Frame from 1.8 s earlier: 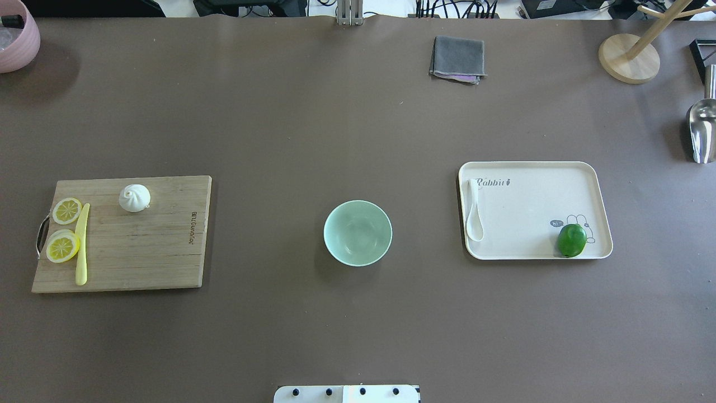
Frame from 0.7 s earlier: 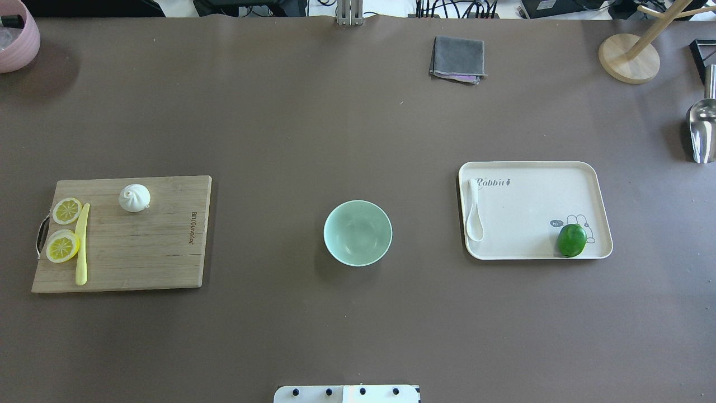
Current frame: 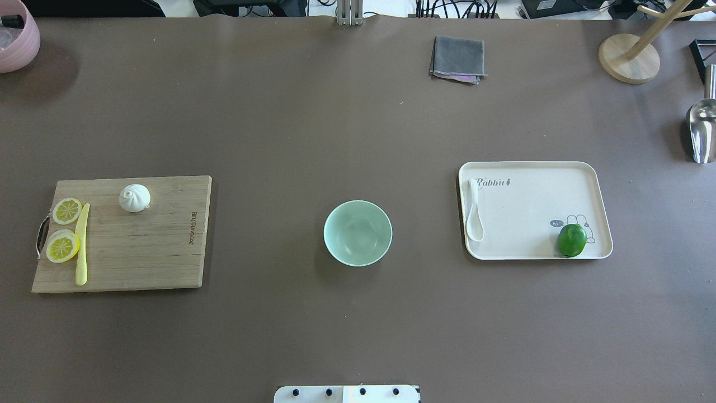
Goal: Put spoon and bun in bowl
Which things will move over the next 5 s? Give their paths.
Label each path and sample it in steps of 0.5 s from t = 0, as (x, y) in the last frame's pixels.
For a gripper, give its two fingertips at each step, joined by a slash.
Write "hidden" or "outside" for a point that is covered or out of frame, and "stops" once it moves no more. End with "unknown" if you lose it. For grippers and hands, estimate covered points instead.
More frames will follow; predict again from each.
white ceramic spoon: (474, 213) (474, 213) (474, 213) (474, 213) (474, 213) (474, 213) (474, 213) (470, 211) (461, 201) (450, 186) (416, 188)
robot's left gripper: outside outside outside (11, 155)/(48, 162) (36, 167)/(73, 177) (39, 168)/(75, 178) (39, 168)/(75, 178) (41, 166)/(77, 176) (50, 162)/(85, 171) (86, 181)/(122, 191) (116, 185)/(149, 195)
robot's right gripper: outside (647, 138)/(686, 131) (571, 149)/(611, 148) (526, 173)/(566, 174) (483, 193)/(523, 194) (470, 198)/(502, 199) (466, 197)/(490, 199) (464, 199)/(473, 200) (464, 185)/(471, 186) (447, 168)/(454, 170) (412, 170)/(419, 172)

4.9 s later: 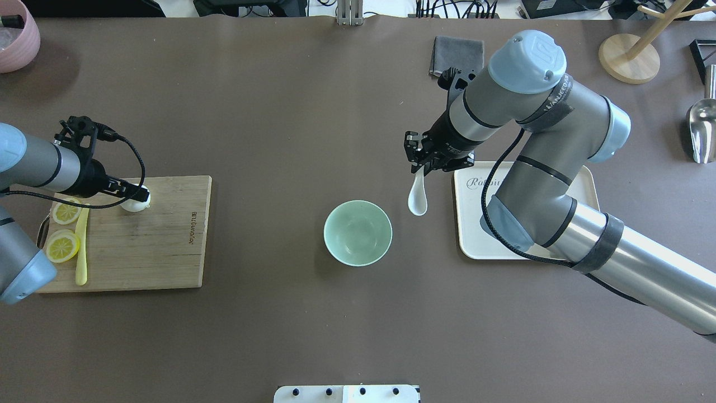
white ceramic spoon: (418, 188) (397, 190) (379, 201) (366, 221) stops
white steamed bun: (134, 198) (137, 196) (155, 191) (188, 173) (234, 181) (282, 191) (310, 204) (326, 217) (342, 231) stops
robot's left gripper: (114, 185)/(148, 195) (140, 188)/(148, 190) (160, 183)/(168, 185) (220, 156)/(226, 156) (242, 156)/(248, 155) (295, 184)/(301, 182) (332, 208)/(338, 207) (336, 211)/(356, 207) (319, 198)/(360, 191) (232, 169)/(276, 172) (87, 119)/(134, 129)
robot's right gripper: (415, 170)/(423, 172) (390, 170)/(398, 172) (374, 181)/(382, 183) (358, 211)/(366, 212) (354, 207)/(371, 210) (368, 169)/(411, 178) (424, 158)/(468, 162) (445, 157)/(488, 160) (455, 155)/(498, 157) (510, 144)/(552, 138) (617, 126)/(657, 116)

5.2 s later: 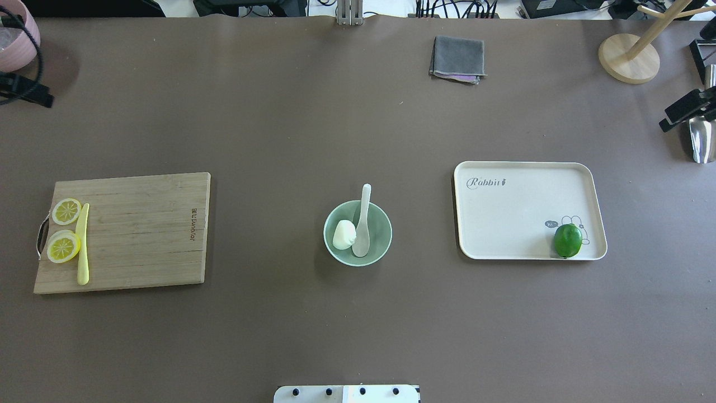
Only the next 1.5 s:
robot's left gripper: outside/(48, 102) outside outside outside
robot's right gripper: (663, 128)/(705, 118) (705, 142)/outside outside outside

